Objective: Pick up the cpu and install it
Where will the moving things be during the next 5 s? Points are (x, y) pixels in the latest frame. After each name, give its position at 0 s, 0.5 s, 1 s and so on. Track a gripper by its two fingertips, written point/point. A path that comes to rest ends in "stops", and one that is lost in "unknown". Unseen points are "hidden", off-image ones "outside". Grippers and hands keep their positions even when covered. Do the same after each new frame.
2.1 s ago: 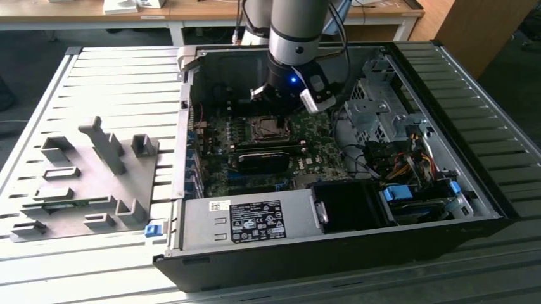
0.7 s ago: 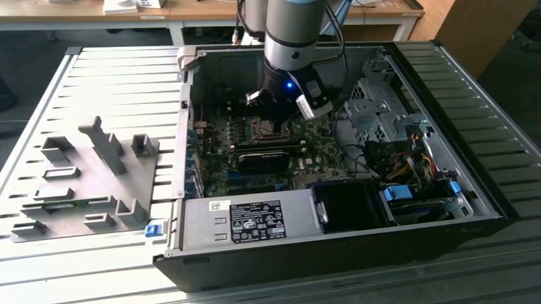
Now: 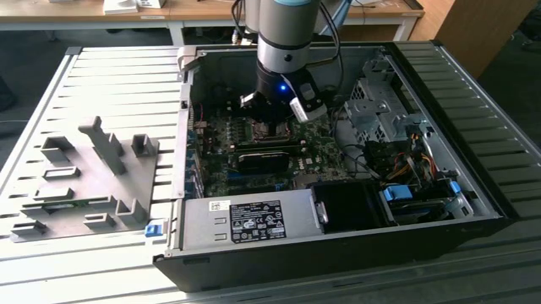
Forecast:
gripper: (274, 135)/(273, 135) (270, 136)/(270, 136) (269, 138)/(269, 138) (268, 137)/(268, 137) (267, 137)/(267, 137) (267, 139)/(266, 139) (266, 140)/(265, 140) (263, 141)/(262, 141) stops

